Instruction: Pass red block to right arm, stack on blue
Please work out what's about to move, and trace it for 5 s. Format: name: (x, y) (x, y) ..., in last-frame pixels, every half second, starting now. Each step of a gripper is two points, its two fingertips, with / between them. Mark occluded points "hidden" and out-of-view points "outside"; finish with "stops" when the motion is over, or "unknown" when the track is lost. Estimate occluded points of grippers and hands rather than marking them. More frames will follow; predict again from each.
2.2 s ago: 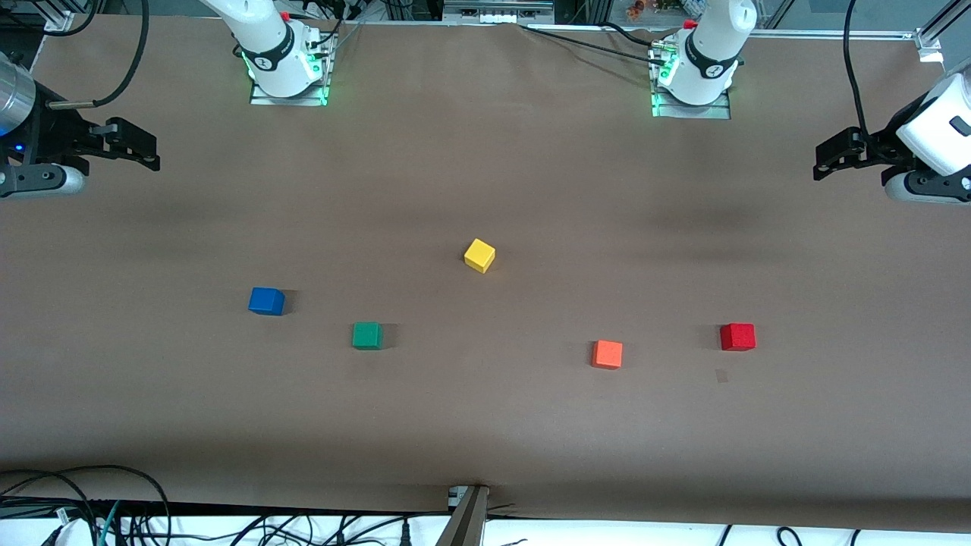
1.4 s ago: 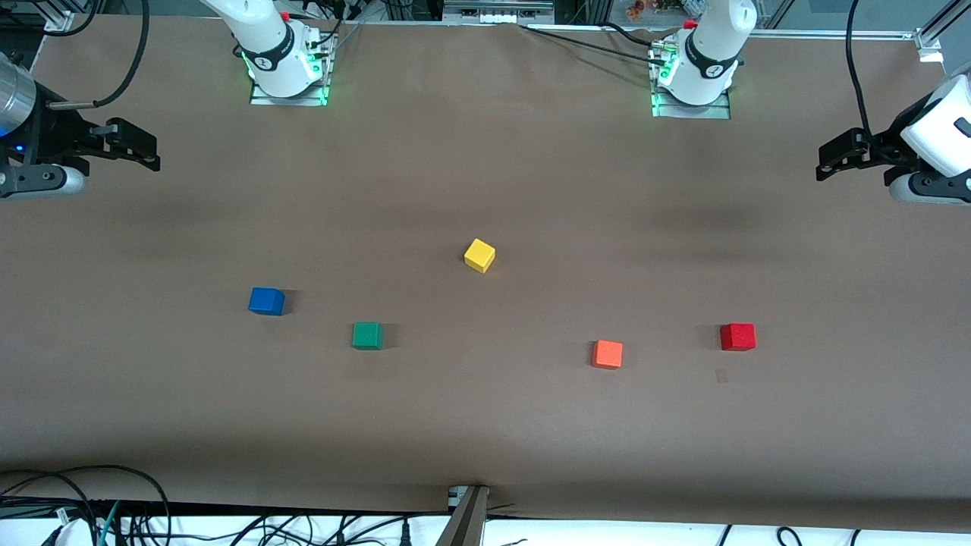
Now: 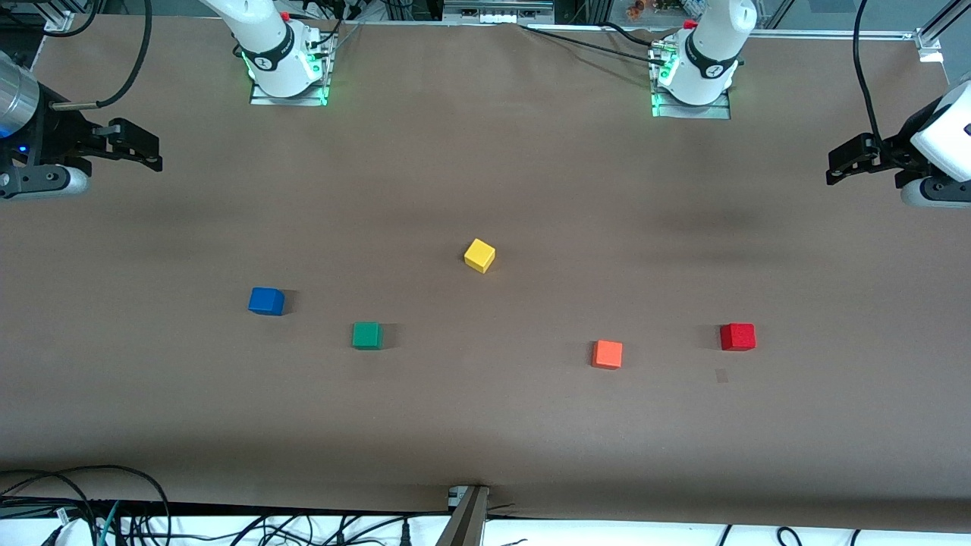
robot's left gripper: (830, 178)/(893, 181) (830, 178)/(893, 181) (830, 178)/(893, 181) (830, 178)/(893, 181) (831, 178)/(894, 181) (833, 179)/(896, 182) (823, 198)/(885, 201) (903, 199)/outside (968, 261)/outside (907, 293)/(931, 336) (817, 308)/(829, 350)

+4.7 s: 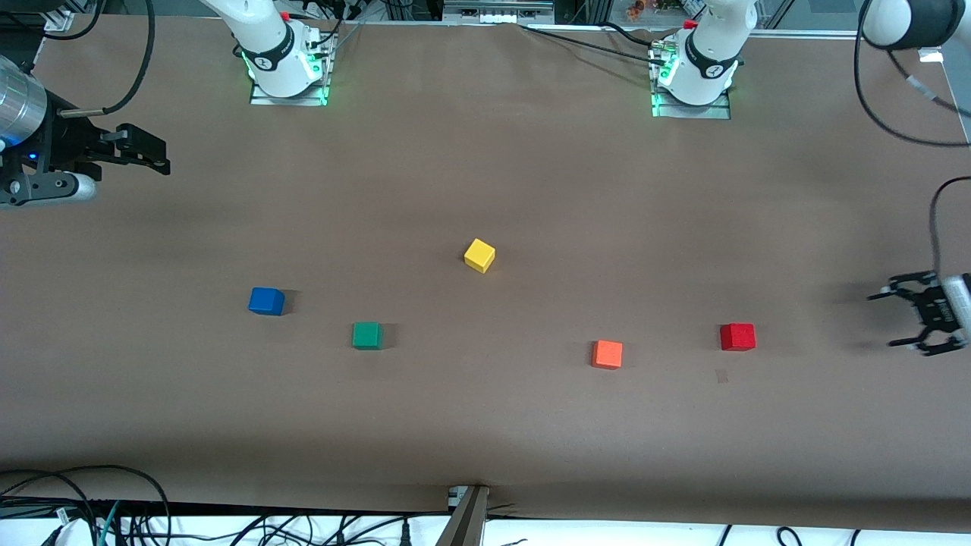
red block: (737, 337) (737, 337) (737, 337) (737, 337) (737, 337) (739, 337) (712, 338) (620, 319) (522, 306) (436, 280) (408, 256)
robot's left gripper: (868, 302)/(886, 344) (788, 312)/(796, 353) (753, 318)/(760, 359) (744, 323)/(752, 363) (740, 320)/(747, 360) (737, 328)/(741, 352) (715, 329)/(718, 354) (626, 307)/(620, 334) (525, 294)/(518, 324) (437, 264)/(431, 295) (401, 229)/(394, 264)
robot's right gripper: (102, 175)/(165, 169) (103, 176)/(165, 170) (103, 176)/(165, 170) (103, 176)/(165, 170) (102, 176)/(164, 171) (103, 178)/(165, 172) (112, 181)/(173, 175) (147, 191)/(203, 183) (253, 213)/(284, 199) (324, 260)/(340, 254) (365, 270)/(384, 271)

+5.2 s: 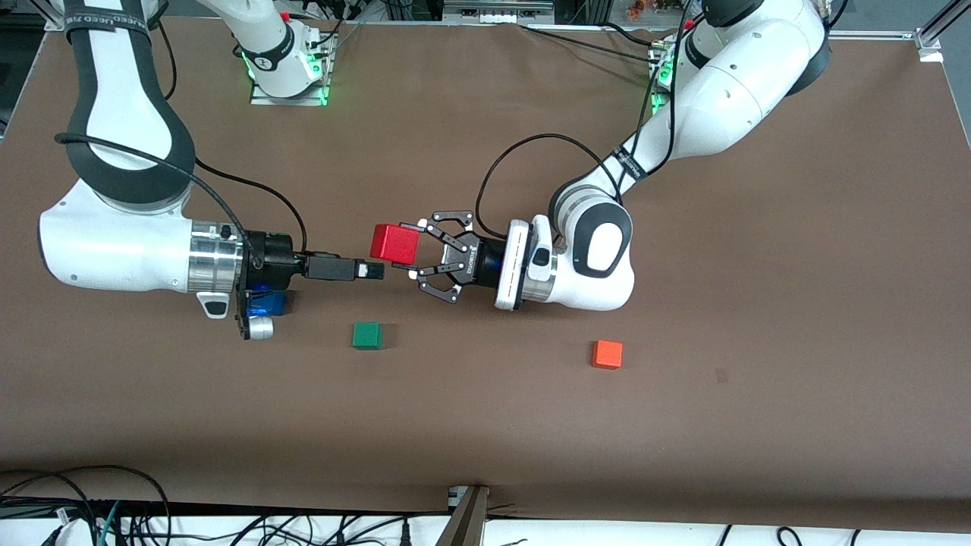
red block: (394, 244) (394, 243) (394, 242) (392, 245) (375, 250) (281, 268) (252, 283) (250, 292) (247, 294) (256, 296) (256, 296)
robot's left gripper: (399, 227)/(392, 261) (398, 225)/(392, 259) (397, 224)/(390, 258) (394, 228)/(389, 262) (414, 248)/(413, 304) (540, 312)/(541, 366) (644, 312)/(642, 362) (720, 305)/(711, 352) (795, 275)/(787, 328) (819, 231)/(826, 292) (787, 142)/(830, 194)
robot's right gripper: (365, 267)/(384, 271) (378, 255)/(398, 261) (392, 247)/(415, 253) (394, 252)/(410, 255) (378, 258)/(396, 261) (271, 282)/(296, 280) (241, 296)/(267, 295) (239, 302)/(264, 302) stops

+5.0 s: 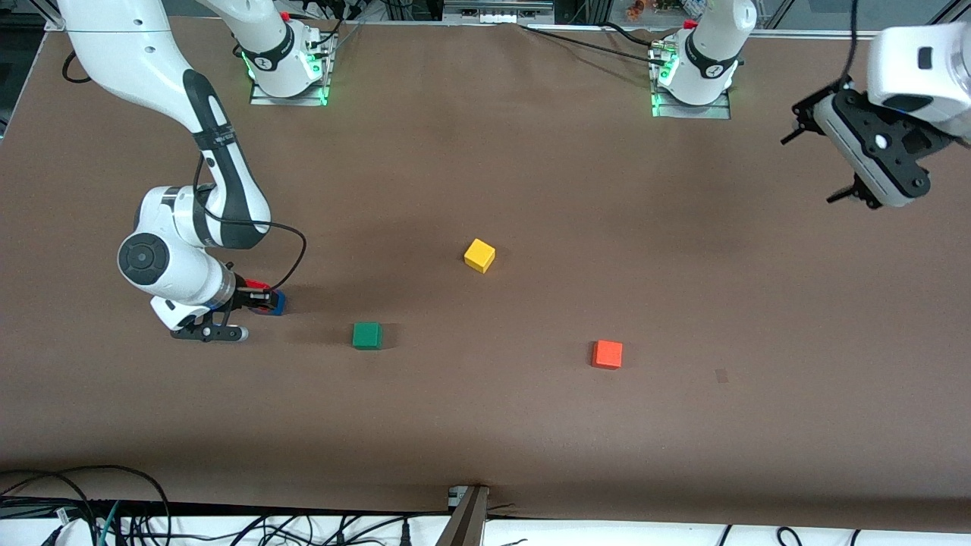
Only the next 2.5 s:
robot's left gripper: (787, 141)/(829, 193) (758, 124)/(817, 152) (803, 159)/(869, 178) (806, 189)/(874, 194) (814, 203)/(879, 203) (827, 197)/(893, 196)
robot's right gripper: (240, 304)/(269, 306) (204, 301)/(250, 303) (171, 269)/(224, 265) (142, 205)/(201, 197) (108, 159)/(171, 151) (90, 132)/(157, 125)

